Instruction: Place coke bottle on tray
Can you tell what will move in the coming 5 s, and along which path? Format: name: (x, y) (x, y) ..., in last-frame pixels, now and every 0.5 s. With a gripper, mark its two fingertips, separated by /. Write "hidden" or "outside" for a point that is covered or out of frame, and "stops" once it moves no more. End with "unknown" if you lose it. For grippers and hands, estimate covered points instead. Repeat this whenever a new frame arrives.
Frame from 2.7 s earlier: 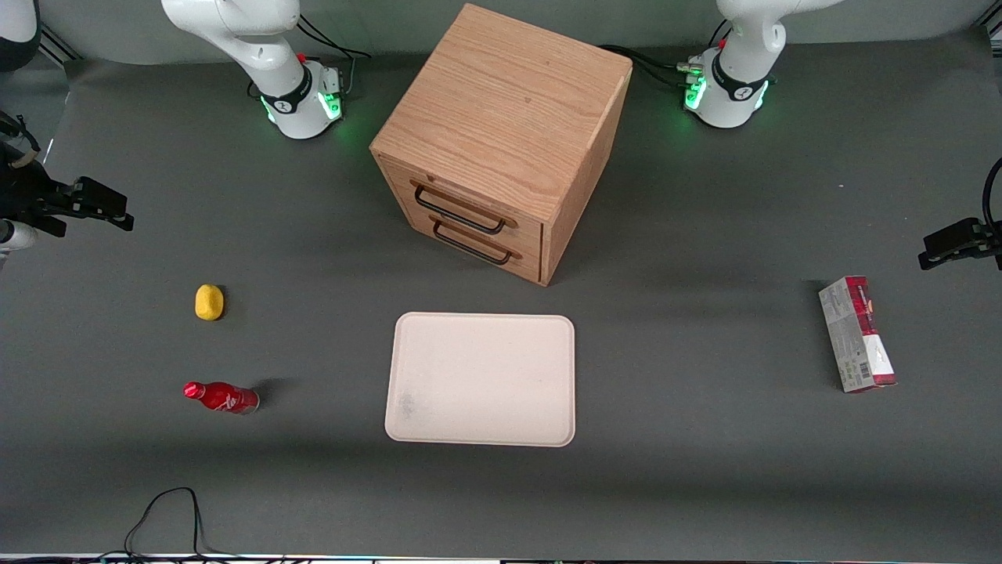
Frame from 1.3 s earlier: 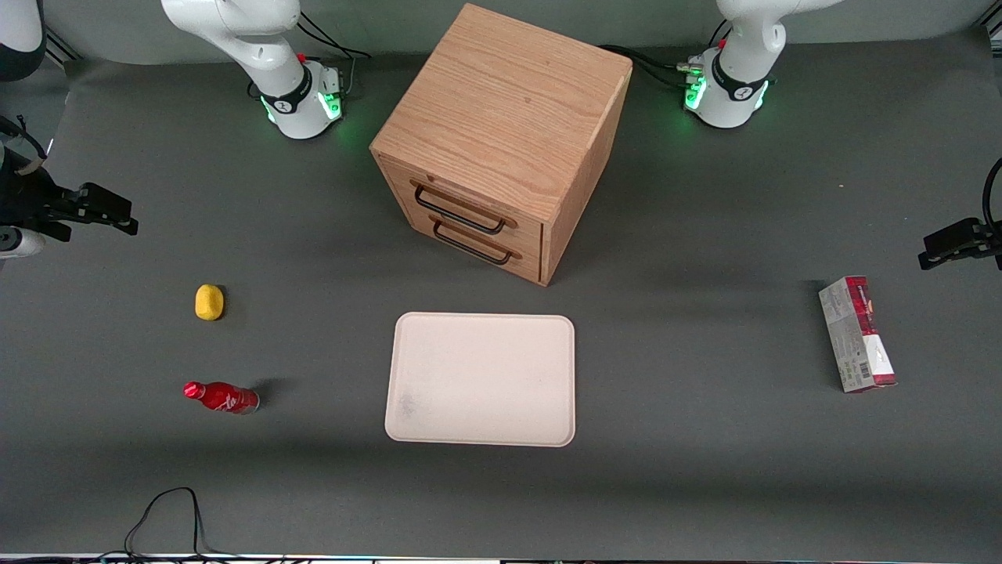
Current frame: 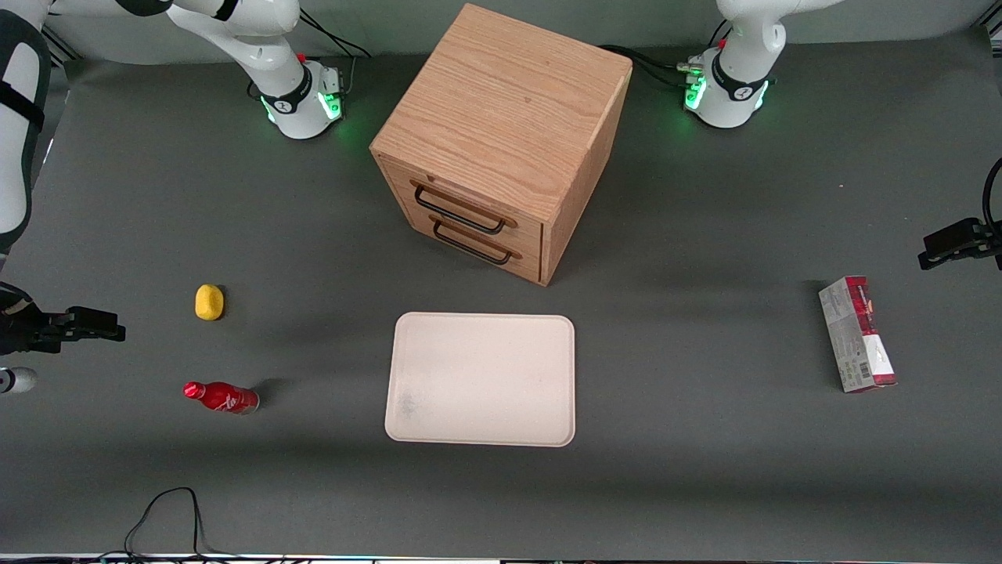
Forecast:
red coke bottle: (224, 398) (224, 398) (224, 398) (224, 398) (224, 398) (224, 398) (224, 398) (224, 398) (224, 398) (214, 391) (175, 358)
gripper: (63, 346)/(122, 336) (75, 356)/(134, 344) (93, 366)/(152, 353) (100, 372)/(157, 360) (101, 375)/(158, 362) (114, 387)/(170, 374) (164, 405)/(212, 395) (182, 401)/(228, 392) (188, 398)/(222, 391) (192, 398)/(208, 395) (127, 351)/(146, 347)

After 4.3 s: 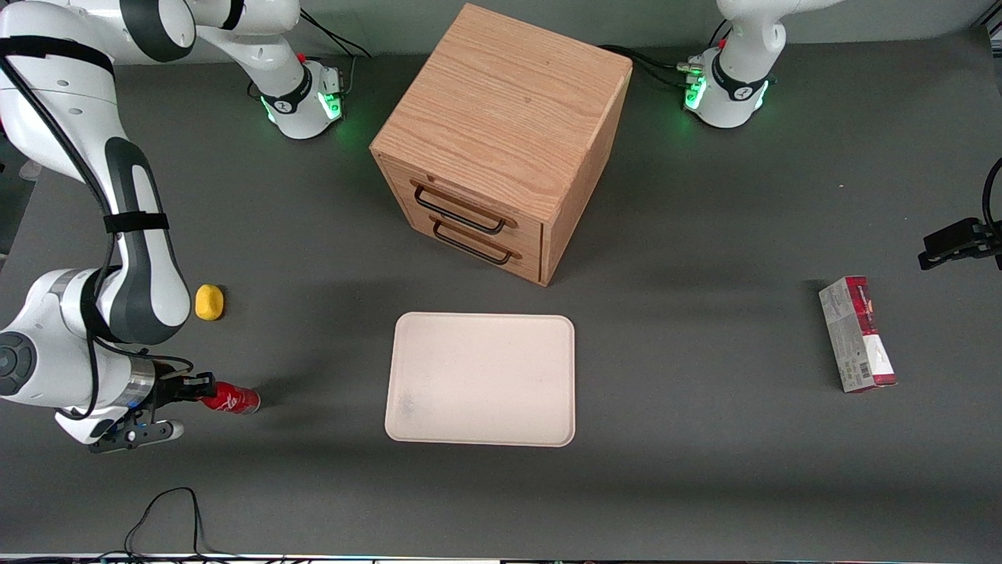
red coke bottle: (224, 398) (192, 376) (139, 318) (178, 309) (252, 328) (312, 346) (373, 364) (398, 387) stops
gripper: (197, 396)/(213, 393) (154, 373)/(172, 370) (82, 305)/(103, 300) (113, 295)/(136, 288) (272, 303)/(293, 297) (325, 295)/(345, 290) (362, 352)/(379, 347) (378, 383)/(394, 379) (382, 391)/(400, 387) (363, 394)/(411, 383) (308, 337)/(364, 326)

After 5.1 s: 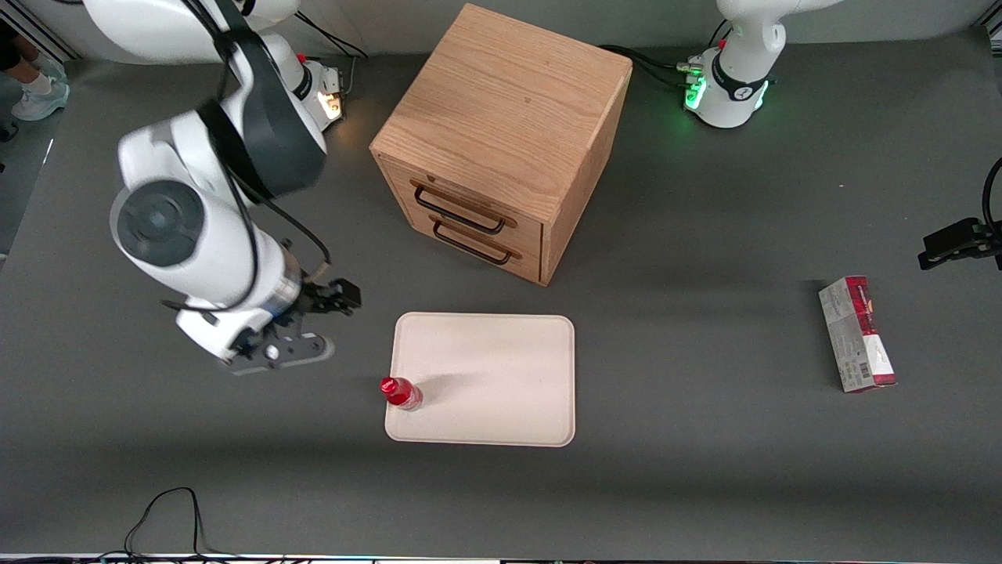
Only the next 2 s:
gripper: (290, 322)/(349, 312) (182, 273)/(242, 273) (110, 258)/(168, 260) (74, 255)/(134, 255) (76, 249)/(136, 249)

